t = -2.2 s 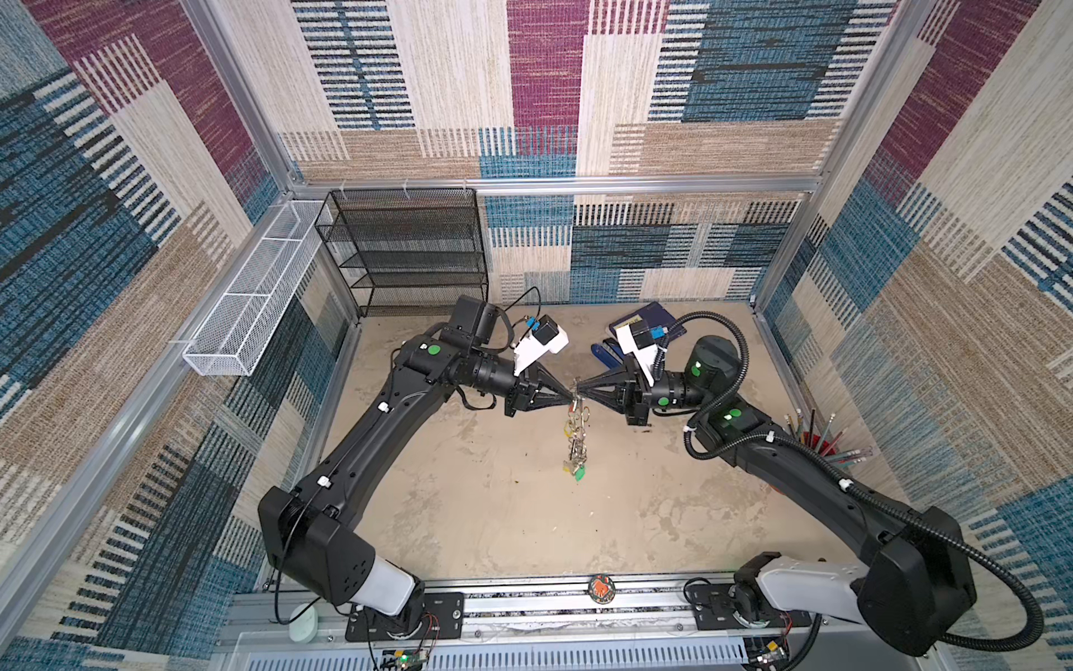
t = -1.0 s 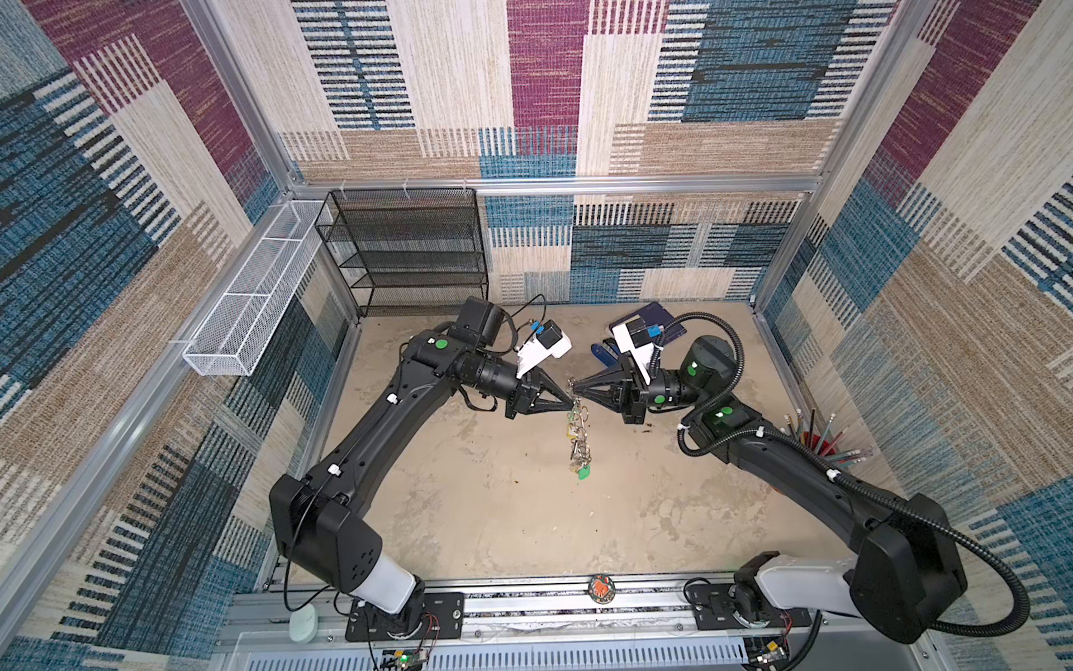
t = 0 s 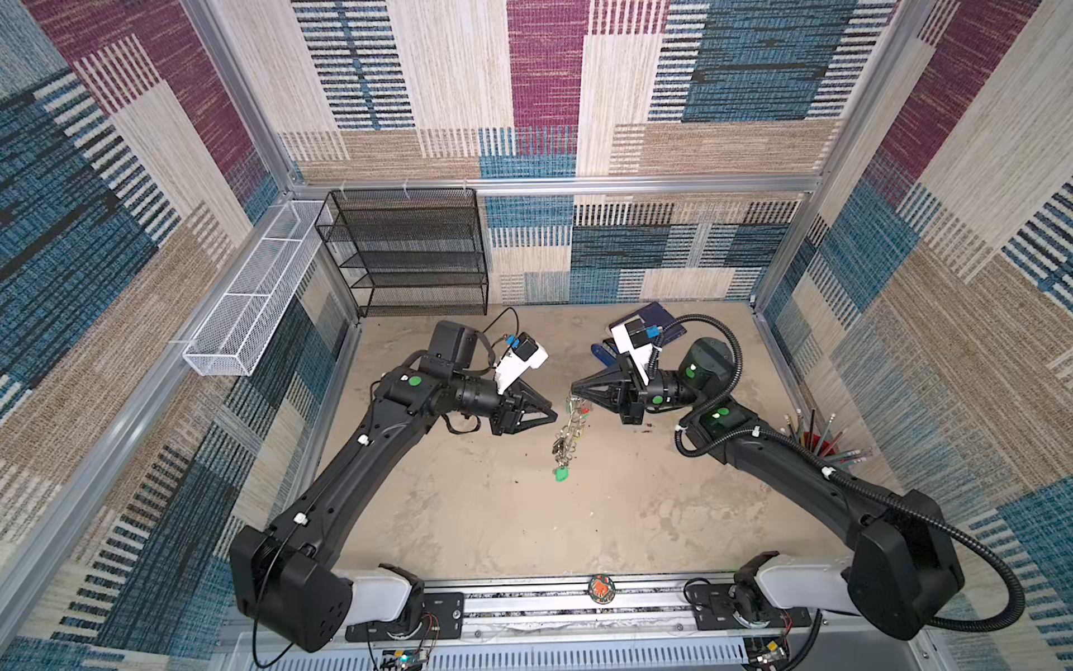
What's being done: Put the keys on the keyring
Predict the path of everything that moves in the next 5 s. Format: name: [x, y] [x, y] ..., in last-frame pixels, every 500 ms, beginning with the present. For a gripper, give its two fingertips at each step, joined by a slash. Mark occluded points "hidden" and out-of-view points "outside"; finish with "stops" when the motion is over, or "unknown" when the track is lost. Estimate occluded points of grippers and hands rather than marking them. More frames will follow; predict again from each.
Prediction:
left gripper: [553, 408]/[557, 418] [553, 382]/[560, 401] [563, 390]/[567, 402] [573, 398]/[574, 404] [578, 398]/[578, 403] [574, 394]/[574, 399] [574, 395]/[573, 400] [573, 398]/[572, 403] [572, 398]/[570, 403] [558, 393]/[560, 404] [550, 389]/[558, 408]

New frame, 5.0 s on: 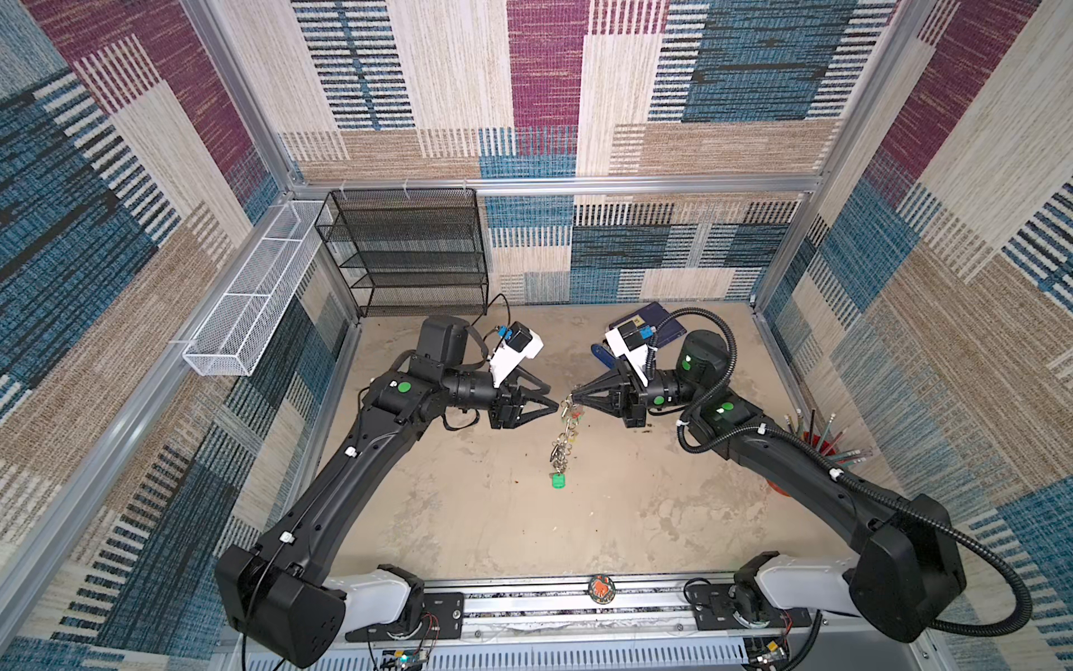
left gripper: [550, 389]/[558, 408] [555, 393]/[561, 410] [555, 396]/[560, 414] [562, 401]/[562, 406] [563, 403]/[563, 408] [568, 413]/[568, 418] [573, 413]/[573, 418] [560, 406]/[562, 426] [566, 405]/[567, 418] [572, 404]/[572, 411] [572, 396]/[572, 401]
right gripper: [572, 393]/[572, 398] [572, 393]/[572, 398] [572, 394]/[572, 399] [572, 394]/[572, 399] [572, 394]/[572, 399] [570, 394]/[570, 399] [570, 393]/[570, 398] [570, 393]/[570, 398] [569, 391]/[569, 396] [569, 389]/[569, 395] [582, 370]/[584, 389]

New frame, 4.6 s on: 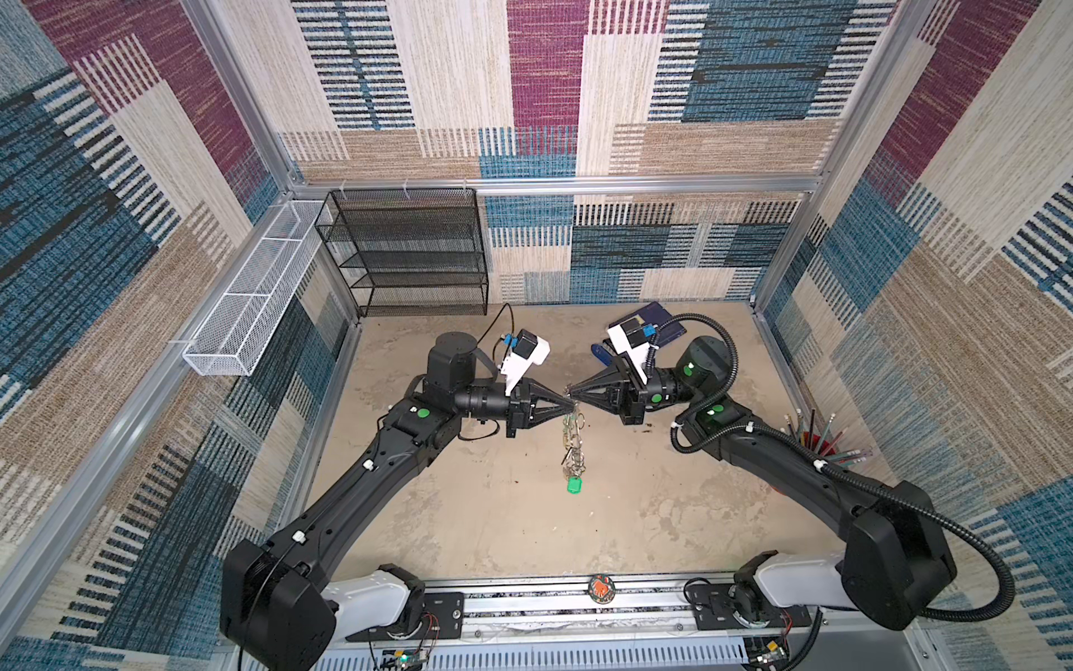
left gripper: [573, 404]/[573, 409] [572, 394]/[572, 399] [573, 396]/[572, 401] [571, 399]/[569, 404] [563, 396]/[563, 404] [544, 389]/[549, 408] [553, 390]/[557, 409] stops
right gripper: [568, 389]/[568, 394] [585, 366]/[588, 388] [580, 371]/[578, 391] [572, 384]/[572, 395] [569, 392]/[569, 397] stops

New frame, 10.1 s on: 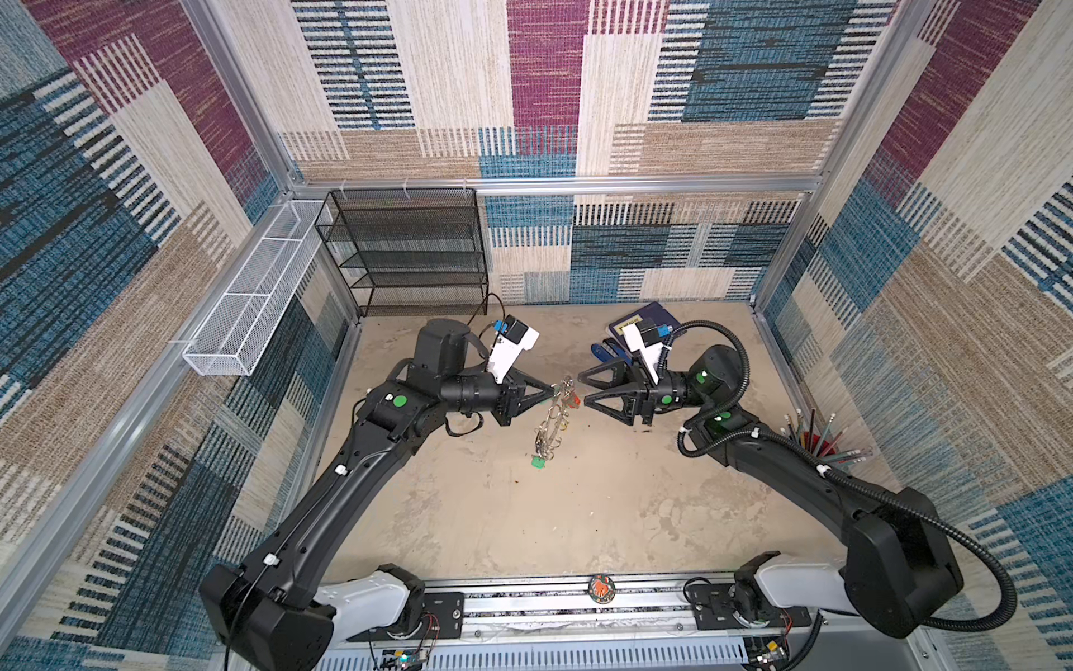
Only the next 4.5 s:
left gripper: [555, 389]/[555, 394] [557, 380]/[554, 387] [550, 394]/[543, 399] [549, 396]/[542, 401] [548, 397]/[542, 402] [547, 405]/[541, 410] [551, 410]/[544, 414] [513, 386]/[511, 395] [457, 378]/[469, 401] [434, 403]/[443, 428]
right gripper: [578, 376]/[583, 401] [571, 377]/[569, 401] [557, 384]/[547, 404] [560, 385]/[549, 404] [564, 386]/[551, 403] [593, 385]/[573, 399] [614, 388]/[599, 403] [625, 384]/[641, 413] [680, 378]/[675, 407] [719, 393]/[701, 418]

